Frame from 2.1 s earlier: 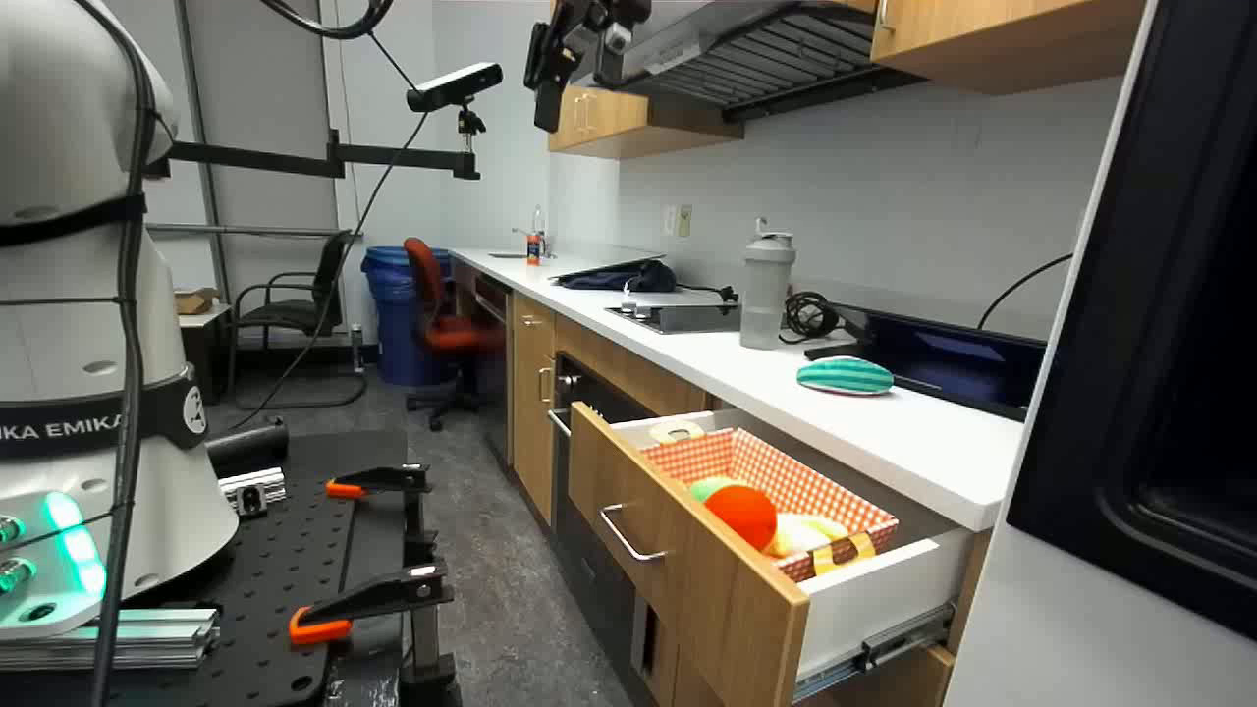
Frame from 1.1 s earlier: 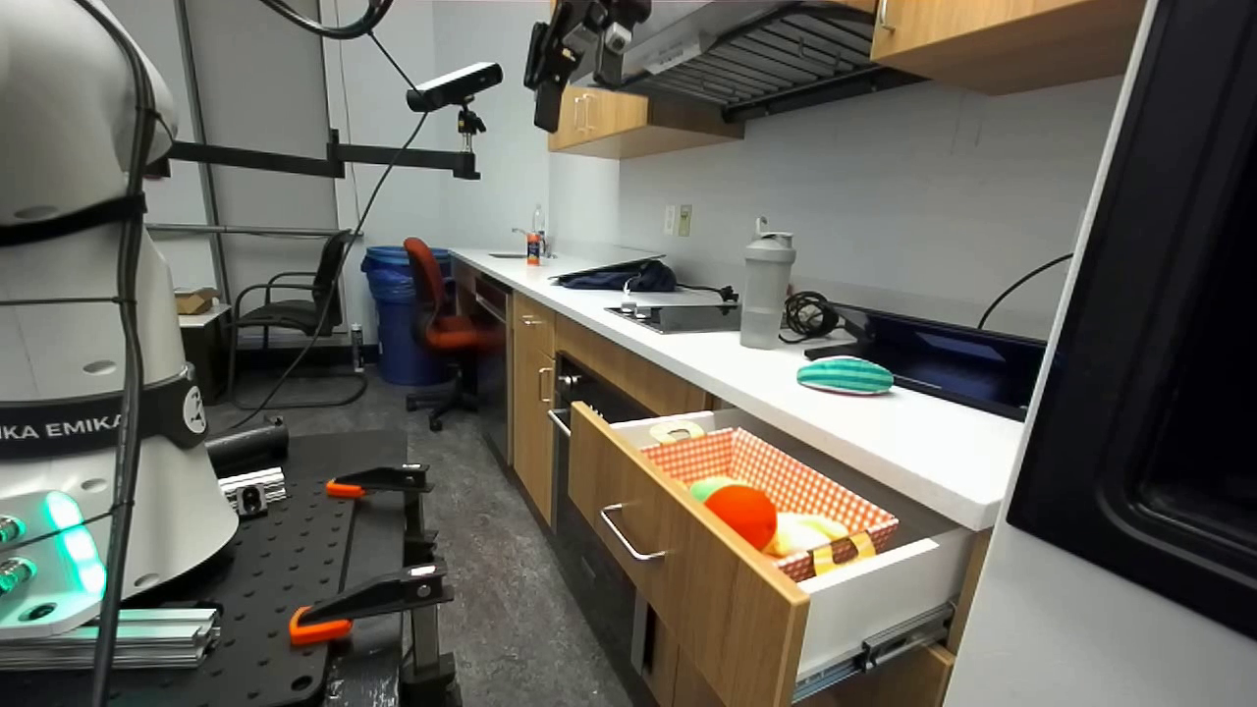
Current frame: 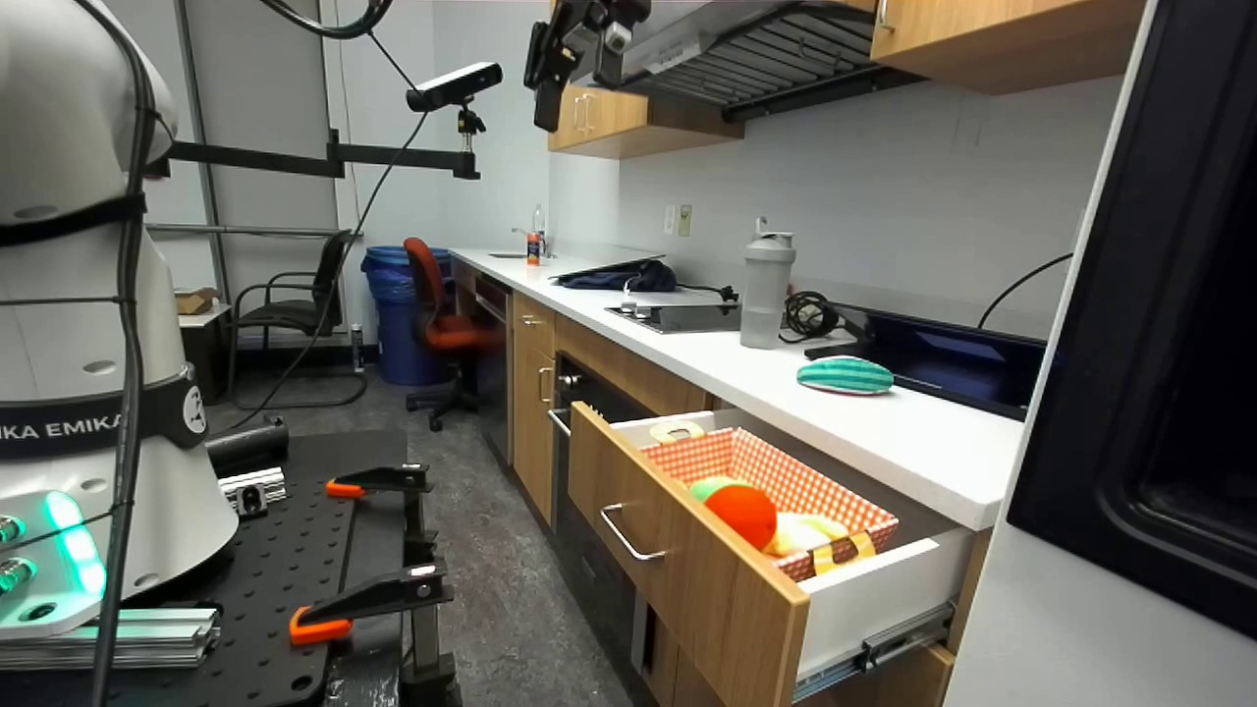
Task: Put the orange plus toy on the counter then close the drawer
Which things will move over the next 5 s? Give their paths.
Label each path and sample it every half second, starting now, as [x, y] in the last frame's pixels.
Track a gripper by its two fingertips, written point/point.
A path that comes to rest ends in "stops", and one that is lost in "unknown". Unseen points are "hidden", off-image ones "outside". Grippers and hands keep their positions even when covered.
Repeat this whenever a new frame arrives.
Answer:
gripper: [608, 81]/[552, 125] [687, 64]/[623, 105] [753, 87]/[686, 119] [753, 84]/[686, 116] [751, 93]/[686, 125] [728, 149]/[678, 170] [702, 226]/[668, 235] [692, 285]/[669, 286] [718, 314]/[698, 312] [738, 351]/[717, 344] [757, 387]/[738, 377]

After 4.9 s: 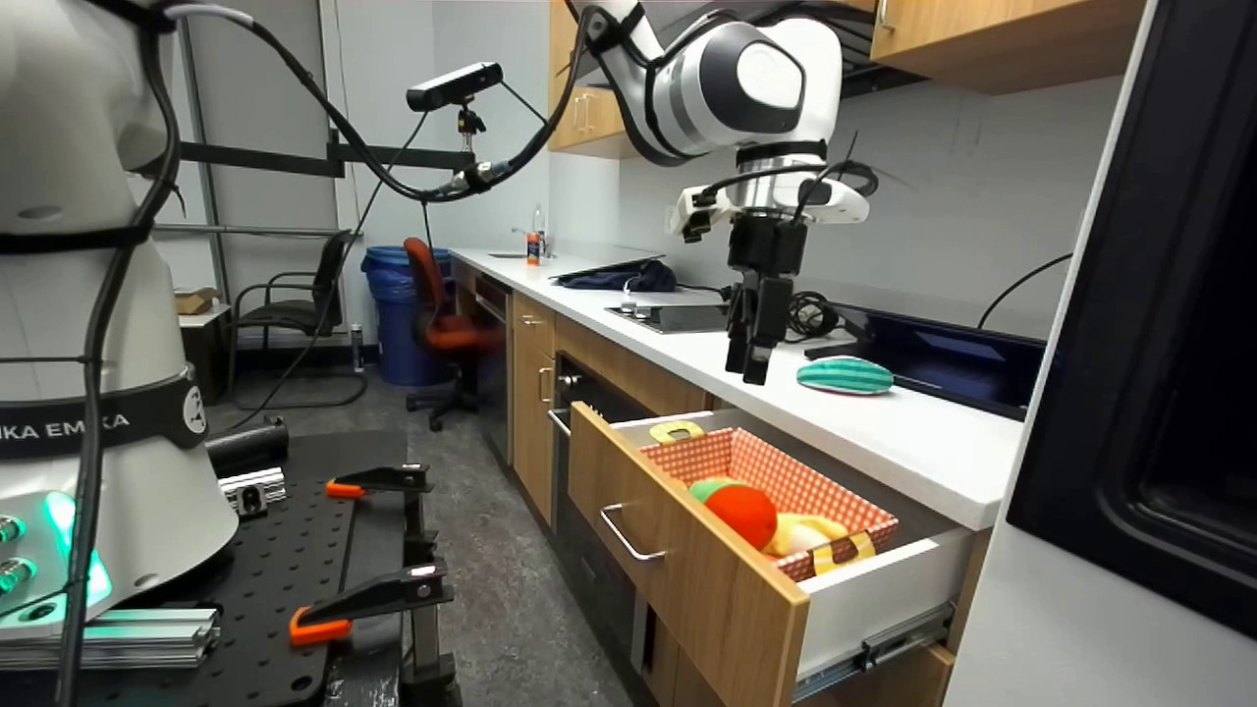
orange plush ball: [740, 518] [740, 518] [740, 518] [740, 518] [740, 518] [740, 518] [739, 520] [737, 516] [736, 473] [759, 407] [809, 344]
gripper: [755, 382]/[736, 372] [759, 419]/[740, 405] [753, 450]/[735, 433] [746, 476]/[729, 458] [755, 493]/[738, 473] [756, 502]/[737, 482] [747, 513]/[731, 494] [738, 516]/[732, 508] [733, 471]/[730, 468] [750, 392]/[746, 392] [808, 330]/[802, 331]

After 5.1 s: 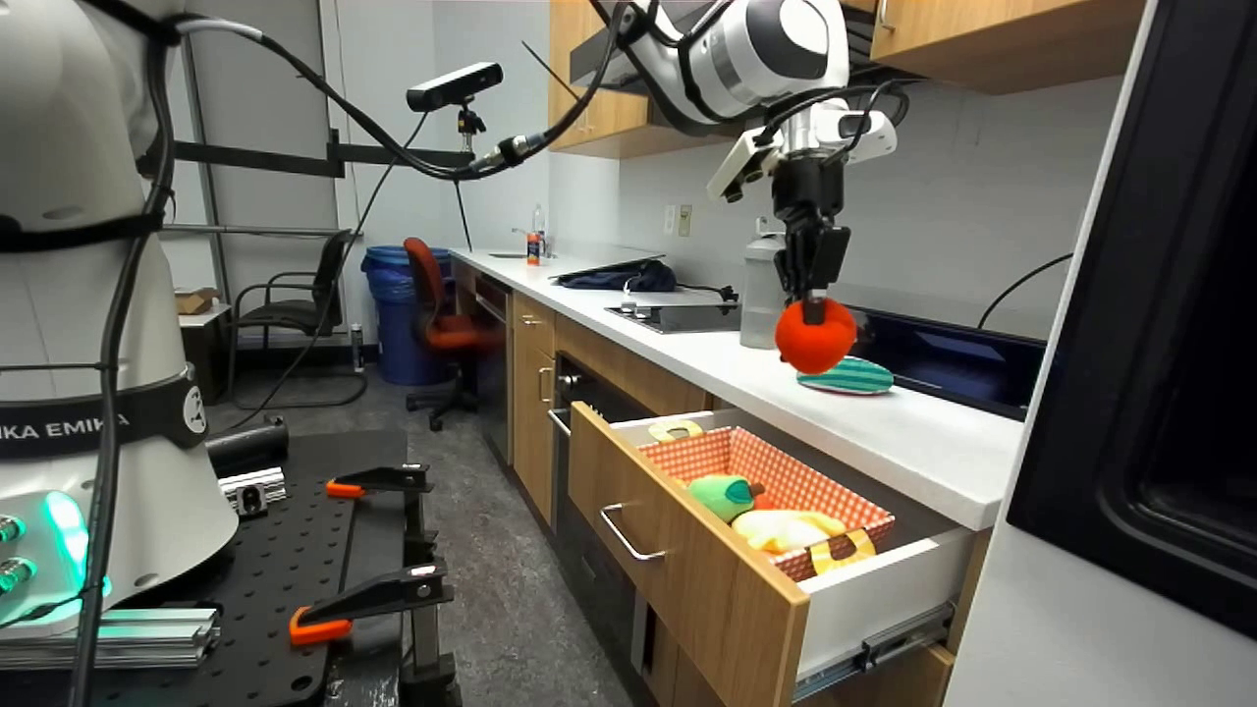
orange plush ball: [815, 336] [846, 325] [852, 333] [892, 380] [876, 388] [877, 389] stops
gripper: [815, 324]/[809, 326] [848, 313]/[841, 314] [856, 320]/[844, 323] [866, 316]/[832, 324] [860, 317]/[822, 327] [819, 319]/[784, 327] [772, 316]/[739, 323] [717, 323]/[689, 329] [671, 351]/[651, 351] [631, 378]/[626, 377] [610, 395]/[610, 395]

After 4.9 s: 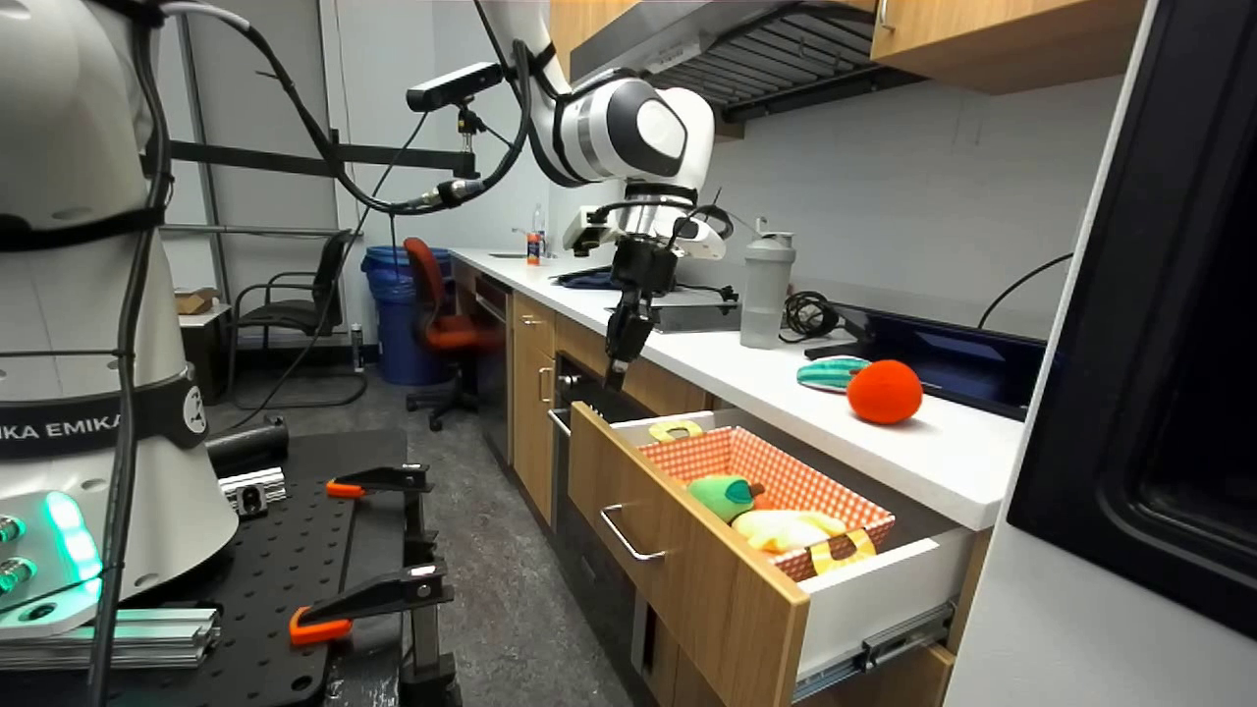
wooden drawer with metal handle: [738, 548] [738, 548] [738, 548] [742, 547] [752, 545] [772, 539] [787, 534] [797, 532] stops
red checkered basket: [762, 509] [762, 509] [762, 509] [765, 508] [774, 505] [793, 501] [809, 497] [820, 495] stops
green plush toy: [721, 499] [721, 499] [721, 499] [724, 498] [732, 496] [751, 491] [765, 488] [776, 486] stops
yellow plush toy: [788, 530] [788, 530] [788, 530] [791, 529] [799, 527] [819, 522] [834, 519] [846, 516] stops
flat yellow fruit slice toy: [676, 432] [676, 432] [676, 432] [678, 431] [685, 429] [702, 425] [716, 423] [725, 421] stops
gripper: [614, 390]/[614, 390] [603, 403]/[603, 403] [605, 426]/[605, 426] [605, 450]/[605, 449] [615, 451]/[615, 450] [647, 447]/[647, 447] [671, 447]/[671, 447] [691, 443]/[691, 443] [722, 417]/[722, 417] [701, 389]/[701, 389] [660, 401]/[660, 401]

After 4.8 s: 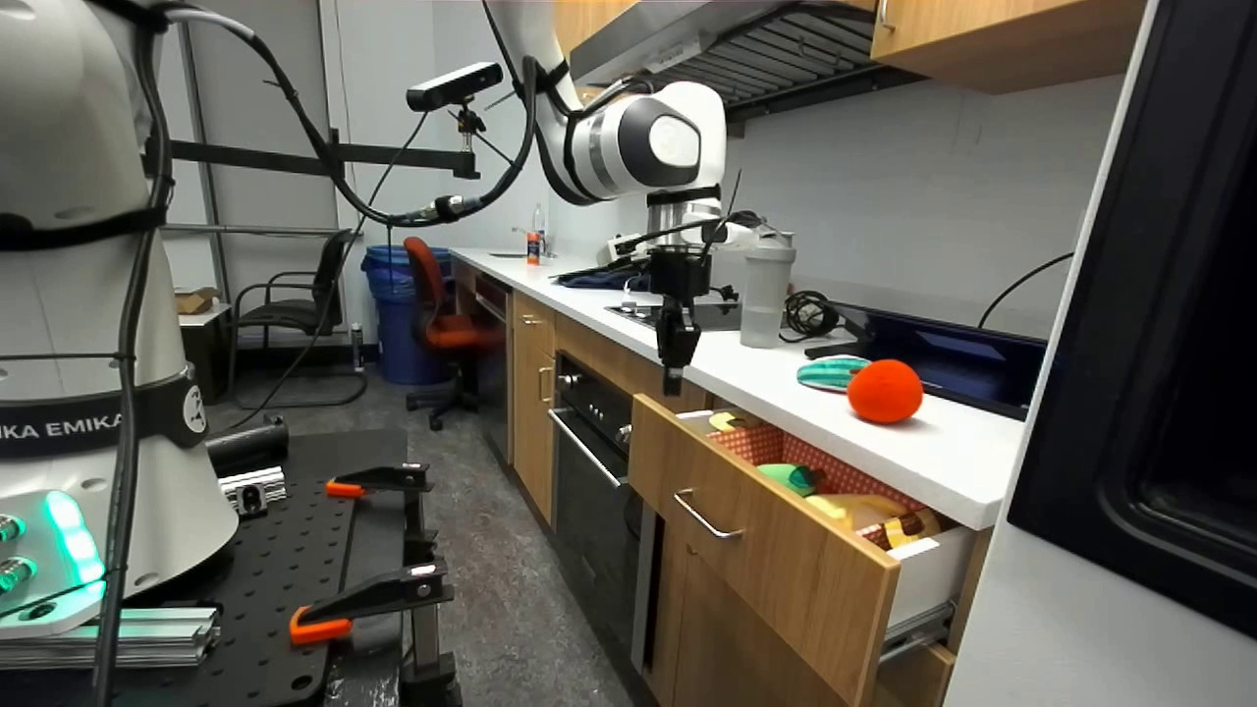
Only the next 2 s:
gripper: [674, 394]/[674, 394] [652, 417]/[652, 416] [664, 440]/[664, 440] [676, 456]/[676, 455] [694, 451]/[694, 451]

